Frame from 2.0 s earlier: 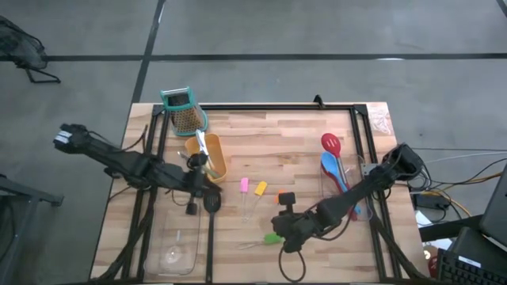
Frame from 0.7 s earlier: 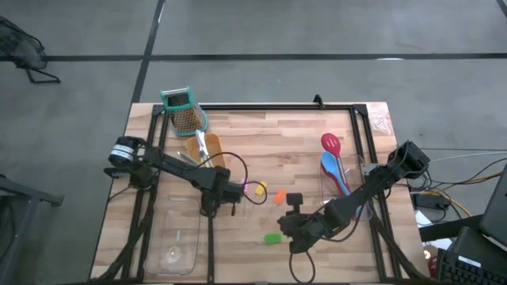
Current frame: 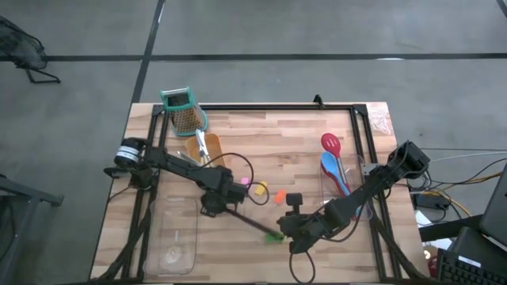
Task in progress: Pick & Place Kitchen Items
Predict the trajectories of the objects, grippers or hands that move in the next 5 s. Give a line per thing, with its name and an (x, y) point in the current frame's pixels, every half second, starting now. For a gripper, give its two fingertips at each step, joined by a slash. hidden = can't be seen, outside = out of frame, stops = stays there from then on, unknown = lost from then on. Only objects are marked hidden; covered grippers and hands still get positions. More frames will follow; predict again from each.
black slotted spoon: (246, 219) (248, 222) (253, 224) (258, 224) (262, 224) (260, 222) (263, 219) (265, 216) (266, 211) (265, 207) (273, 194)
robot's left gripper: (217, 194)/(217, 195) (222, 197)/(222, 197) (227, 198)/(227, 198) (228, 197)/(228, 197) (233, 195)/(233, 195) (231, 194)/(231, 194) (231, 190)/(231, 190) (236, 189)/(236, 189) (237, 184)/(237, 185) (240, 180)/(239, 186) (239, 194)/(237, 201)
robot's right gripper: (278, 223)/(278, 223) (278, 223)/(278, 223) (271, 224)/(271, 223) (272, 225)/(273, 216) (273, 229)/(275, 219) (272, 224)/(274, 217) (266, 226)/(268, 215) (267, 224)/(269, 214) (270, 219)/(270, 218) (269, 217)/(269, 217) (276, 202)/(276, 201)

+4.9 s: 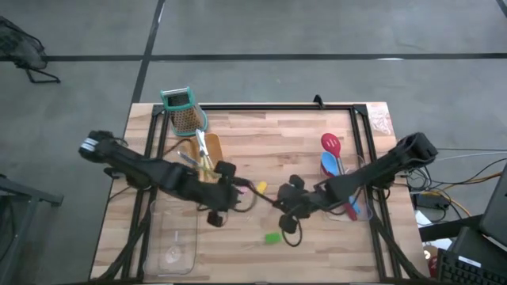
black slotted spoon: (267, 199) (297, 173) (318, 164) (328, 165) stops
robot's left gripper: (242, 191)/(240, 198) (229, 206)/(227, 215) (226, 206)/(224, 214) (226, 206)/(224, 214) (226, 206)/(224, 214) (226, 205)/(224, 212) (222, 202)/(220, 210) (214, 199)/(213, 203) (201, 193)/(201, 194) (201, 192)/(201, 193) (207, 195)/(207, 196)
robot's right gripper: (273, 205)/(273, 205) (301, 185)/(301, 184) (322, 177)/(323, 176) (332, 179)/(333, 179) (333, 182)/(335, 180) (319, 184)/(326, 178) (298, 204)/(300, 196) (298, 208)/(298, 207) (291, 219)/(291, 219) (313, 204)/(313, 204) (331, 193)/(331, 193)

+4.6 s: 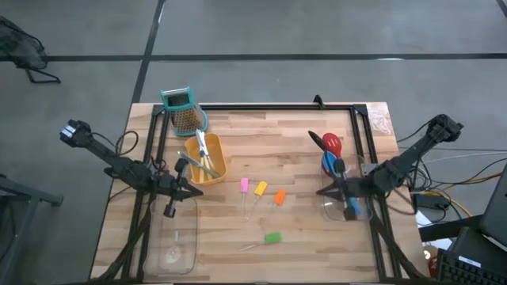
robot's left gripper: (202, 192)/(202, 193) (209, 196)/(209, 197) (235, 209)/(234, 215) (263, 218)/(263, 230) (273, 229)/(274, 241) (270, 230)/(271, 241) (269, 232)/(270, 237) (271, 236)/(271, 237) (270, 236)/(270, 236) (272, 229)/(273, 237) (270, 227)/(270, 238)
robot's right gripper: (316, 196)/(316, 196) (334, 190)/(334, 190) (332, 185)/(332, 185) stops

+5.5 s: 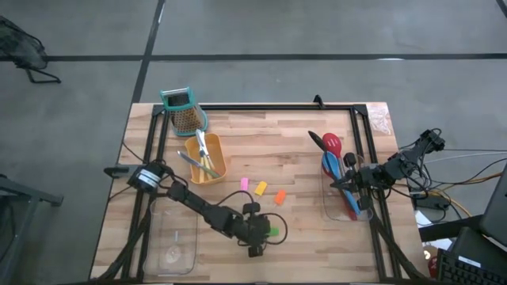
robot's left gripper: (266, 227)/(267, 235) (269, 236)/(269, 236) (263, 238)/(263, 240) (267, 232)/(267, 239) (276, 227)/(276, 237) (276, 227)/(276, 237) (274, 229)/(274, 231) (272, 235)/(271, 236) (255, 241)/(255, 242) (219, 232)/(220, 234) (187, 217)/(188, 218)

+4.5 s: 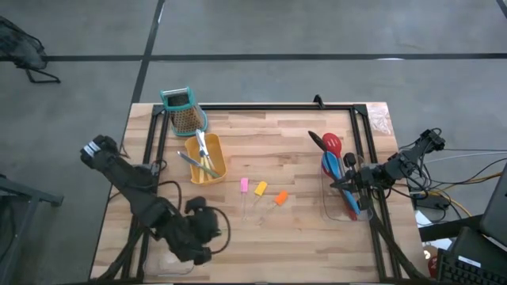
robot's left gripper: (219, 232)/(220, 234) (187, 217)/(188, 218) (184, 222)/(185, 223) (187, 218)/(189, 220) (191, 214)/(193, 216) (198, 207)/(202, 212) (235, 202)/(238, 209) (249, 185)/(254, 192) (245, 176)/(253, 182) (241, 177)/(249, 183) (241, 181)/(249, 186)

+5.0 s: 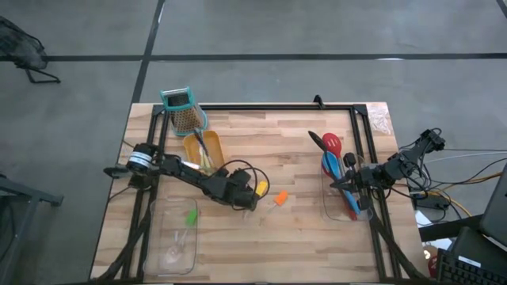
robot's left gripper: (241, 181)/(249, 186) (244, 181)/(251, 188) (253, 190)/(260, 197) (261, 183)/(267, 191) (260, 183)/(266, 191) (264, 188)/(265, 189) (268, 192)/(268, 192) (268, 190)/(270, 194) (263, 184)/(266, 194) (262, 188)/(264, 195) (261, 190)/(261, 190)

